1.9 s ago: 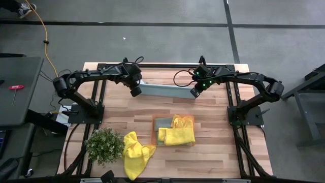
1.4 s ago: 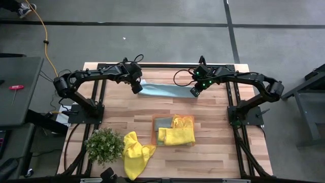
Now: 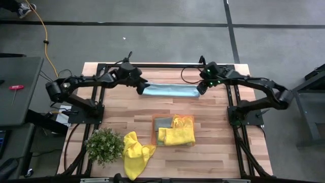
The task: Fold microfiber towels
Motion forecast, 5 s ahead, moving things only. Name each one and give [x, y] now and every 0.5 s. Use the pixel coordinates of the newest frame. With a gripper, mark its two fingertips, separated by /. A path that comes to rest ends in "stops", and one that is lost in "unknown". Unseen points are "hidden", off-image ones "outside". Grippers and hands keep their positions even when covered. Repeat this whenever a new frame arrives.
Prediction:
robot's left gripper: [148, 82]/[150, 85] [148, 82]/[150, 85] [152, 87]/[152, 93] [152, 86]/[152, 93] [158, 73]/[160, 79] [154, 80]/[156, 85] [145, 89]/[146, 95] [143, 92]/[143, 97] [141, 93]/[141, 98] [140, 96]/[140, 97] [140, 96]/[140, 97]
robot's right gripper: [197, 87]/[201, 83] [197, 82]/[200, 80] [197, 82]/[200, 79] [198, 83]/[202, 80] [199, 86]/[203, 82] [198, 88]/[201, 84] [198, 88]/[201, 84] [198, 88]/[201, 84] [197, 90]/[200, 86] [194, 99]/[195, 93] [195, 99]/[195, 94]

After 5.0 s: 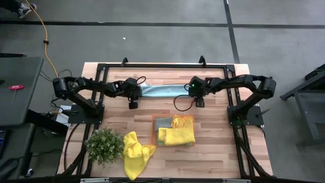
light blue microfiber towel: [169, 90] [170, 90] [171, 91] [171, 91] [171, 91] [171, 91] [170, 91] [169, 90] [176, 91] stops
robot's left gripper: [140, 96]/[140, 97] [139, 96]/[139, 97] [139, 92]/[140, 97] [137, 88]/[139, 94] [134, 90]/[139, 91] [139, 91]/[143, 91] [139, 91]/[143, 91] [139, 91]/[143, 90] [142, 88]/[145, 88] [144, 89]/[146, 90] [147, 91]/[147, 91]
robot's right gripper: [195, 99]/[195, 94] [197, 99]/[197, 94] [195, 98]/[196, 93] [197, 91]/[200, 87] [199, 93]/[202, 93] [198, 93]/[202, 94] [195, 91]/[199, 92] [196, 92]/[198, 93] [204, 92]/[204, 92] [203, 87]/[203, 87] [198, 88]/[198, 88]

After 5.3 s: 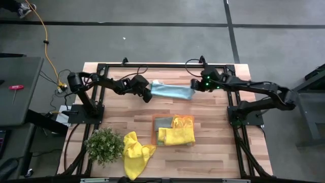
light blue microfiber towel: [173, 91] [170, 91] [167, 90] stops
robot's left gripper: [149, 93]/[149, 93] [151, 93]/[151, 93] [151, 93]/[151, 93] [151, 93]/[151, 93] [150, 91]/[150, 91] [149, 84]/[149, 84] [159, 89]/[159, 89] [157, 93]/[157, 93] [155, 88]/[155, 88] [153, 78]/[153, 78] [156, 86]/[157, 90]
robot's right gripper: [191, 88]/[191, 88] [173, 87]/[173, 87] [157, 85]/[157, 85] [158, 88]/[158, 88] [157, 81]/[160, 82] [174, 86]/[178, 83] [174, 92]/[174, 92] [176, 94]/[176, 94] [179, 92]/[179, 92] [186, 81]/[186, 81] [185, 86]/[187, 84]

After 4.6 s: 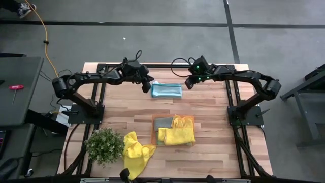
robot's left gripper: [154, 79]/[154, 80] [156, 87]/[157, 92] [154, 91]/[153, 97] [154, 94]/[153, 100] [154, 93]/[154, 99] [154, 85]/[155, 89] [149, 74]/[151, 76] [148, 75]/[149, 78] [148, 76]/[150, 79] [148, 76]/[150, 79] [150, 81]/[152, 85]
robot's right gripper: [186, 80]/[186, 80] [184, 87]/[186, 84] [180, 88]/[183, 84] [180, 87]/[183, 84] [180, 84]/[184, 82] [180, 85]/[184, 85] [178, 85]/[183, 86] [178, 86]/[183, 87] [175, 86]/[180, 87] [175, 89]/[179, 89] [184, 89]/[185, 89]

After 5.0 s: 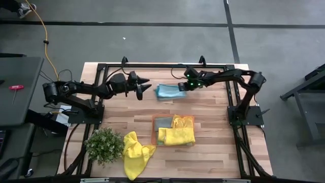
light blue microfiber towel: [171, 91] [178, 97] [177, 97] [174, 98] [171, 97] [170, 97] [170, 97] [170, 97] [170, 97] [170, 95] [169, 95]
robot's left gripper: [150, 81]/[152, 85] [157, 88]/[158, 92] [161, 101]/[161, 101] [162, 98]/[162, 98] [161, 98]/[161, 98] [162, 98]/[162, 98] [162, 98]/[162, 98] [160, 92]/[160, 92] [169, 100]/[169, 100] [167, 93]/[167, 93] [163, 87]/[163, 87]
robot's right gripper: [184, 89]/[185, 89] [190, 90]/[190, 90] [188, 90]/[188, 90] [182, 94]/[182, 94] [172, 94]/[172, 94] [167, 94]/[167, 94] [163, 90]/[166, 92] [174, 91]/[178, 90] [176, 93]/[181, 91] [176, 92]/[181, 91] [175, 98]/[180, 99]

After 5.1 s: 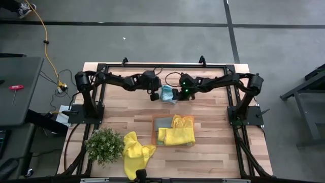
light blue microfiber towel: [169, 95] [169, 95] [169, 96] [175, 93] [186, 91] [175, 106] [162, 120] [164, 122] stops
robot's left gripper: [162, 87]/[162, 87] [163, 92]/[163, 92] [164, 96]/[164, 96] [160, 78]/[160, 78] [143, 52]/[143, 52] [143, 53]/[143, 53] [144, 57]/[144, 57] [144, 57]/[144, 57] [144, 57]/[144, 57] [143, 59]/[143, 59] [156, 79]/[156, 79]
robot's right gripper: [173, 99]/[178, 100] [170, 94]/[175, 96] [171, 95]/[175, 97] [178, 95]/[178, 95] [189, 88]/[189, 88] [177, 105]/[177, 105] [158, 119]/[158, 119] [169, 120]/[169, 120] [168, 119]/[170, 120] [177, 112]/[183, 112] [200, 113]/[206, 111]

